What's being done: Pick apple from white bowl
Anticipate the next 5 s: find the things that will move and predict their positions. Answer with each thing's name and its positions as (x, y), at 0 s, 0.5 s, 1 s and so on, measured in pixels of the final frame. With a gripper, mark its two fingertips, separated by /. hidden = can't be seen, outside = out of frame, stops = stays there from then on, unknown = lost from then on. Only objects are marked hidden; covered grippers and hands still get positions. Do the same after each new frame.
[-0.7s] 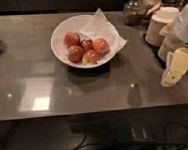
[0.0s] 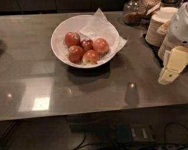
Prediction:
robot gripper with cream fingers: (162, 82)/(158, 31) (156, 77)/(152, 27) (151, 72)/(146, 23) (144, 66)/(139, 19) (134, 60)/(128, 15) (125, 54)/(118, 11) (119, 52)/(110, 13) (115, 46)/(106, 19) (110, 43)/(103, 22) (107, 43)/(100, 25) (105, 47)/(99, 29)

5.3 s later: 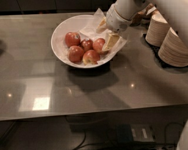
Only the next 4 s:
red apple: (101, 46) (101, 46) (101, 46) (101, 46) (101, 46) (101, 45) (105, 39) (102, 31) (97, 23)
robot gripper with cream fingers: (104, 50)/(97, 32) (103, 53)/(97, 35) (102, 55)/(96, 37) (102, 56)/(95, 39) (101, 56)/(95, 40) (102, 54)/(97, 38) (105, 49)/(100, 32) (101, 41)/(97, 22) (96, 34)/(90, 13)

